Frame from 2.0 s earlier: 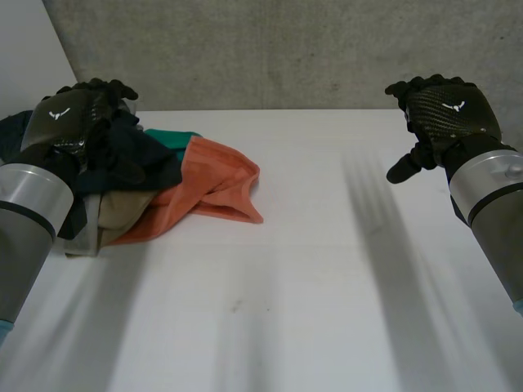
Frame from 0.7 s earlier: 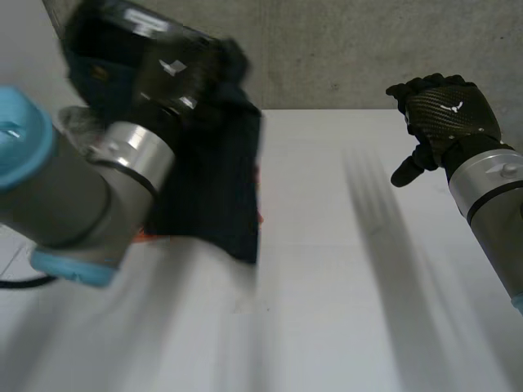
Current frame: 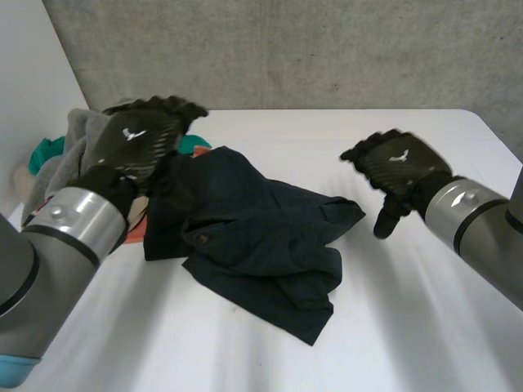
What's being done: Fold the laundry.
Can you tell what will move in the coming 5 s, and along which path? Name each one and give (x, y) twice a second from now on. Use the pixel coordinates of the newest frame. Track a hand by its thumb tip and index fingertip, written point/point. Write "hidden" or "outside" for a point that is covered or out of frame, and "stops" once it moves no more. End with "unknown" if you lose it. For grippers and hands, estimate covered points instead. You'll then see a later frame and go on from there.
dark navy shorts: (249, 237) (283, 240) (317, 244) (358, 254) (382, 263) stops
orange towel: (196, 189) (196, 191) (196, 192) (197, 193) (187, 187) (162, 173) (148, 184) (172, 201) (126, 169) (121, 176) (162, 211)
teal cloth: (127, 155) (127, 154) (127, 154) (127, 154) (128, 149) (130, 139) (137, 140) (136, 142) (119, 120) (118, 116) (125, 134)
beige garment: (116, 208) (116, 207) (116, 205) (116, 202) (109, 200) (92, 197) (88, 199) (103, 195) (80, 176) (80, 177) (100, 188)
grey towel: (88, 167) (88, 167) (88, 167) (88, 167) (79, 166) (58, 162) (49, 168) (47, 168) (37, 174) (34, 178) (41, 171)
left robot hand: (190, 204)/(205, 113) (177, 213)/(195, 130) (164, 222)/(184, 148) (170, 226)/(192, 162) (161, 201)/(178, 150) (119, 142)/(120, 110) (112, 134)/(110, 92) (162, 207)/(187, 153) (108, 157)/(113, 124) (95, 133)/(91, 98) (192, 218)/(224, 152)
right robot hand: (380, 234)/(342, 157) (412, 232)/(380, 173) (445, 230)/(418, 189) (486, 232)/(461, 182) (500, 237)/(475, 177) (471, 242)/(448, 194) (461, 246)/(438, 202) (459, 251)/(435, 204) (459, 252)/(435, 204) (459, 249)/(433, 203) (458, 236)/(427, 179)

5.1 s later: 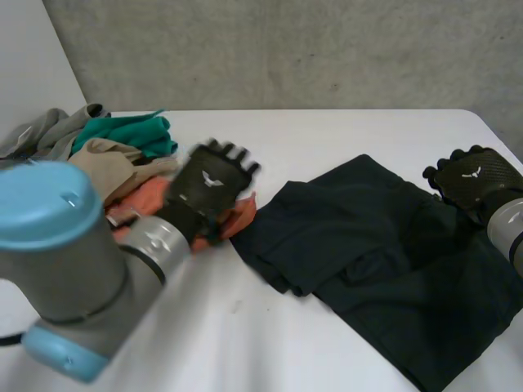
dark navy shorts: (381, 263) (381, 263) (381, 263) (381, 263) (381, 263) (381, 263) (381, 263) (381, 263) (381, 263) (338, 244) (268, 212)
orange towel: (172, 219) (168, 224) (168, 224) (168, 224) (168, 224) (169, 224) (170, 224) (158, 214) (143, 201) (137, 196) (137, 196)
left robot hand: (216, 240)/(257, 167) (289, 294)/(319, 229) (199, 218)/(215, 157) (108, 143)/(112, 84) (18, 67)/(8, 12) (101, 137)/(105, 88) (184, 208)/(201, 164) (231, 246)/(253, 192) (269, 277)/(294, 208) (253, 238)/(273, 177) (203, 152)/(211, 115)
right robot hand: (458, 233)/(426, 173) (463, 255)/(425, 196) (461, 262)/(425, 200) (459, 269)/(425, 204) (458, 276)/(425, 207) (454, 280)/(424, 211) (450, 283)/(423, 215) (453, 282)/(425, 213) (457, 279)/(427, 209) (467, 277)/(432, 209) (480, 277)/(438, 210)

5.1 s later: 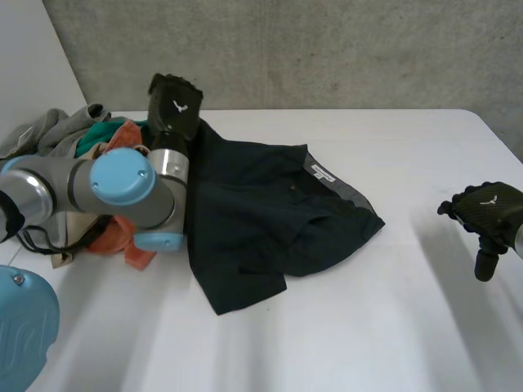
dark navy shorts: (253, 206) (251, 209) (249, 206) (261, 196) (288, 207) (286, 141) (290, 153) (301, 204) (306, 219) (326, 266) (328, 135)
left robot hand: (193, 135)/(199, 102) (201, 216)/(208, 154) (208, 295)/(213, 239) (199, 207)/(212, 169) (200, 146)/(211, 107) (212, 96)/(223, 61) (223, 163)/(245, 120) (225, 249)/(254, 204) (216, 281)/(245, 242) (231, 309)/(260, 270) (220, 98)/(236, 57)
right robot hand: (483, 277)/(440, 211) (394, 253)/(356, 200) (367, 236)/(337, 204) (418, 198)/(388, 165) (421, 181)/(395, 152) (404, 124)/(384, 94) (394, 194)/(372, 149) (397, 268)/(370, 220) (419, 262)/(390, 222) (455, 313)/(412, 273) (453, 111)/(428, 71)

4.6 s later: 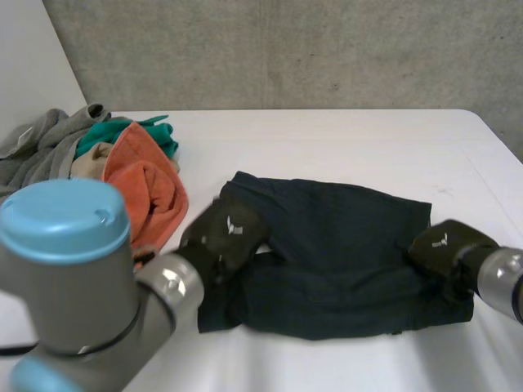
dark navy shorts: (328, 258) (328, 105) (328, 159) (324, 230) (316, 263) (312, 269) (314, 273) (315, 278) stops
left robot hand: (233, 276)/(263, 237) (217, 53)/(229, 12) (226, 164)/(246, 124) (231, 298)/(256, 261) (231, 282)/(254, 241) (244, 222)/(265, 176) (282, 211)/(317, 165) (304, 178)/(335, 110) (271, 205)/(291, 161) (270, 220)/(286, 185) (285, 222)/(307, 187)
right robot hand: (449, 296)/(409, 258) (454, 65)/(433, 24) (433, 173)/(408, 134) (432, 294)/(397, 255) (440, 318)/(402, 277) (431, 310)/(395, 269) (431, 317)/(395, 274) (427, 328)/(395, 287) (425, 332)/(393, 291) stops

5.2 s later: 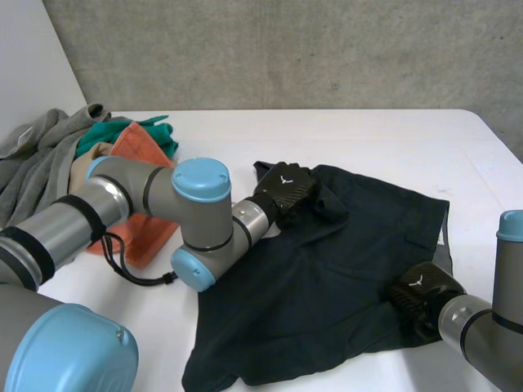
dark navy shorts: (315, 278) (315, 277) (315, 276) (314, 275) (312, 271) (312, 266) (320, 254) (333, 238) (342, 227) (334, 233) (327, 238)
left robot hand: (290, 222)/(315, 186) (292, 208)/(314, 174) (294, 194)/(312, 161) (278, 201)/(295, 158) (232, 237)/(255, 168) (215, 330)/(242, 262) (231, 331)/(257, 271) (256, 246)/(281, 185) (272, 180)/(295, 117) (252, 192)/(274, 119) (232, 204)/(253, 121)
right robot hand: (424, 335)/(390, 294) (423, 337)/(387, 297) (422, 339)/(384, 299) (421, 333)/(383, 294) (419, 317)/(386, 276) (420, 288)/(392, 246) (421, 258)/(400, 212) (421, 232)/(407, 182) (408, 216)/(399, 163) (345, 241)/(333, 189) (282, 265)/(266, 214)

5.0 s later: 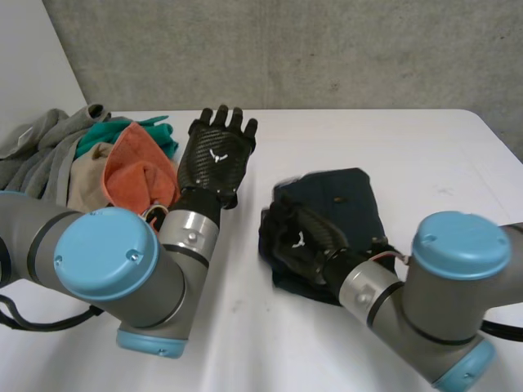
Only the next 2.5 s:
dark navy shorts: (327, 238) (327, 240) (327, 242) (327, 243) (329, 234) (335, 210)
left robot hand: (232, 204)/(253, 121) (255, 211)/(283, 130) (277, 218)/(312, 138) (305, 231)/(357, 148) (326, 244)/(398, 153) (328, 241)/(401, 149)
right robot hand: (282, 265)/(266, 214) (327, 258)/(312, 198) (372, 250)/(358, 182) (389, 266)/(379, 196) (378, 273)/(372, 215) (387, 212)/(379, 172)

